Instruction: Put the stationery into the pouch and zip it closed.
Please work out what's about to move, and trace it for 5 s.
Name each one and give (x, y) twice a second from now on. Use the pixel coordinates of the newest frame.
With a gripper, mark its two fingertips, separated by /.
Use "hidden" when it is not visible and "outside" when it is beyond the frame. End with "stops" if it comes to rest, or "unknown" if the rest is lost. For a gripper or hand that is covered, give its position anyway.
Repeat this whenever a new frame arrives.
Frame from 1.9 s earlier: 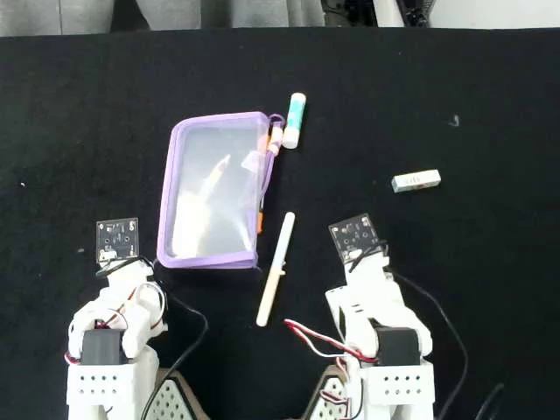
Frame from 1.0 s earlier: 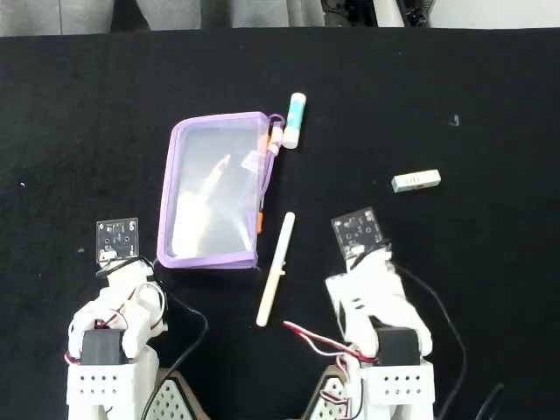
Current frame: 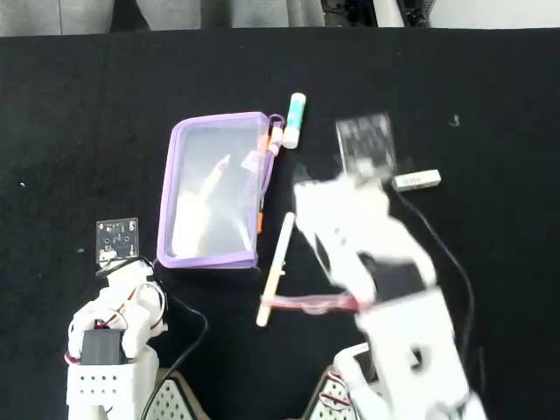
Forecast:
purple mesh zipper pouch: (213, 190) (208, 190) (202, 190) (196, 191) (194, 191) (193, 191) (198, 196) (197, 201) (199, 207) (208, 215) (214, 214)
left gripper: (123, 282)/(131, 282) (123, 282)/(131, 282) (123, 282)/(131, 282) (123, 282)/(131, 282) (123, 282)/(131, 282) (123, 282)/(131, 282) (123, 282)/(131, 282) (123, 282)/(131, 282) (123, 282)/(131, 282) (127, 275)/(139, 277) (159, 249)/(191, 268)
right gripper: (299, 165)/(354, 157) (283, 169)/(329, 162) (267, 174)/(304, 166) (250, 179)/(278, 171) (248, 187)/(269, 182) (249, 187)/(264, 184) (251, 167)/(262, 165) (234, 100)/(247, 97) (233, 71)/(250, 66) (240, 66)/(259, 59) (235, 66)/(255, 59)

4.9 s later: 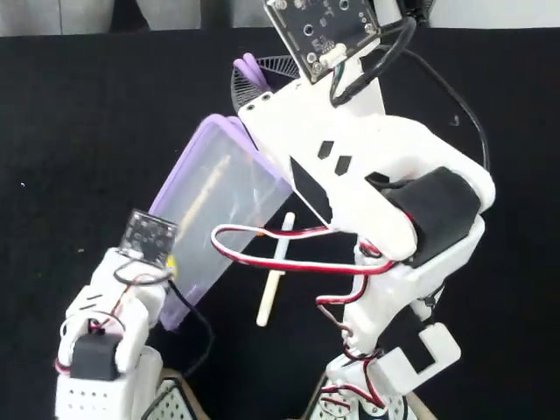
purple mesh zipper pouch: (215, 215) (208, 208) (188, 189) (196, 190) (208, 194) (210, 197) (208, 196) (213, 196) (211, 189) (195, 181) (188, 187)
left gripper: (144, 248)/(172, 256) (218, 253)/(267, 313) (192, 233)/(251, 280) (188, 223)/(245, 267) (186, 214)/(239, 257) (199, 209)/(224, 228) (199, 209)/(224, 229) (186, 211)/(223, 234) (183, 209)/(204, 224) (165, 209)/(181, 224) (152, 218)/(172, 237)
right gripper: (235, 66)/(255, 59) (235, 66)/(255, 59) (235, 66)/(254, 59) (254, 68)/(276, 62) (276, 70)/(302, 66) (255, 82)/(280, 76) (249, 86)/(274, 80) (250, 86)/(275, 81) (250, 86)/(275, 81) (293, 46)/(318, 41) (344, 8)/(364, 6)

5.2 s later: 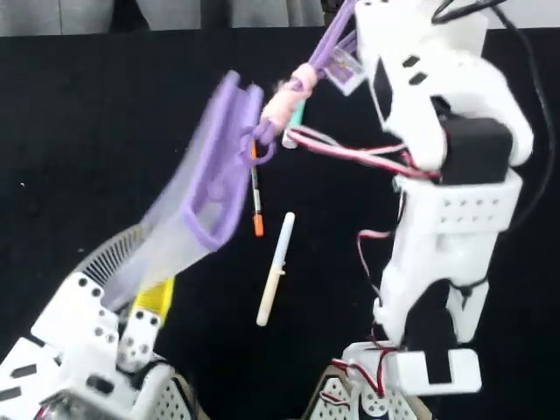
purple mesh zipper pouch: (189, 194) (203, 205) (214, 210) (210, 188) (183, 159) (169, 153) (116, 140) (99, 140) (82, 140) (85, 141) (87, 141)
left gripper: (150, 224)/(172, 245) (165, 229)/(182, 252) (176, 231)/(190, 253) (173, 215)/(190, 229) (149, 191)/(166, 202) (146, 182)/(164, 192) (100, 174)/(121, 181) (86, 176)/(107, 183) (73, 178)/(94, 184) (75, 179)/(96, 184) (77, 180)/(97, 184)
right gripper: (359, 0)/(376, 0) outside outside outside (338, 8)/(372, 4) (376, 24)/(455, 18) outside outside (258, 101)/(302, 92) (267, 108)/(308, 100) (275, 116)/(314, 107)

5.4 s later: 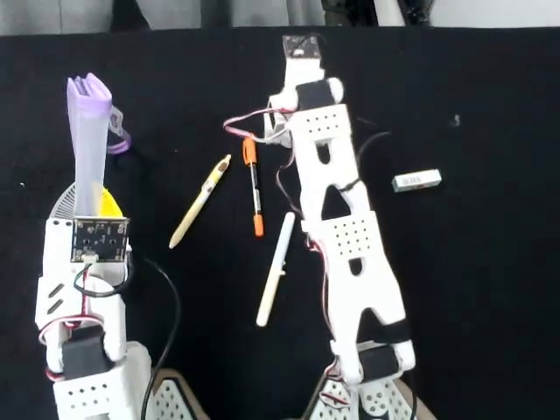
purple mesh zipper pouch: (89, 142) (89, 142) (89, 142) (90, 142) (91, 142) (96, 140) (115, 130) (135, 120) (152, 108) (188, 109) (206, 121)
left gripper: (79, 181)/(99, 185) (79, 181)/(99, 185) (79, 181)/(99, 185) (80, 181)/(100, 184) (81, 180)/(101, 183) (86, 177)/(106, 180) (103, 167)/(127, 167) (120, 157)/(147, 155) (134, 147)/(164, 140) (157, 157)/(197, 144) (171, 173)/(216, 158)
right gripper: (282, 123)/(319, 114) (299, 111)/(331, 97) (317, 99)/(343, 81) (334, 78)/(349, 70) (352, 51)/(349, 63) (369, 28)/(360, 53) (388, 18)/(411, 34) (407, 8)/(462, 15) (429, 0)/(512, 0) (350, 99)/(429, 68) (336, 138)/(404, 107)

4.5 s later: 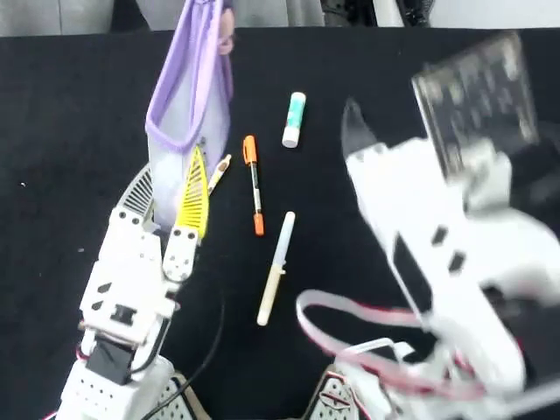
purple mesh zipper pouch: (188, 109) (206, 121) (259, 151) (294, 171) (298, 175) stops
left gripper: (157, 157)/(197, 144) (171, 173)/(216, 158) (214, 193)/(260, 189) (243, 207)/(289, 210) (250, 209)/(293, 215) (255, 208)/(293, 216) stops
right gripper: (350, 99)/(429, 68) (336, 138)/(404, 107) (338, 147)/(404, 125) (340, 147)/(403, 131) (348, 143)/(407, 131) (361, 157)/(410, 149) (365, 166)/(422, 155) (349, 175)/(406, 159) (329, 187)/(385, 165) (319, 197)/(372, 175) (332, 193)/(384, 175)

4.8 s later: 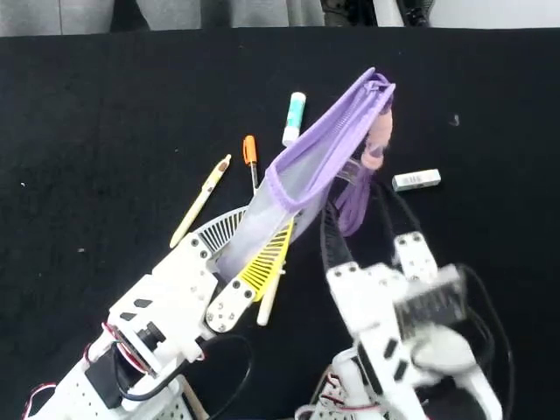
purple mesh zipper pouch: (297, 178) (296, 176) (295, 175) (295, 174) (295, 174) (296, 173) (296, 175) (282, 170) (284, 194) (311, 231) (331, 251)
left gripper: (257, 207)/(293, 216) (257, 205)/(293, 215) (256, 204)/(292, 214) (255, 203)/(291, 214) (254, 202)/(289, 213) (253, 201)/(288, 213) (255, 203)/(290, 214) (244, 196)/(283, 208) (251, 206)/(290, 228) (230, 202)/(273, 232) (204, 184)/(254, 216)
right gripper: (326, 198)/(378, 179) (339, 186)/(394, 169) (353, 175)/(410, 158) (343, 173)/(390, 157) (333, 170)/(370, 155) (323, 168)/(350, 154) (342, 156)/(358, 153) (387, 141)/(404, 141) (432, 110)/(453, 105) (459, 70)/(480, 60) (478, 44)/(499, 30)

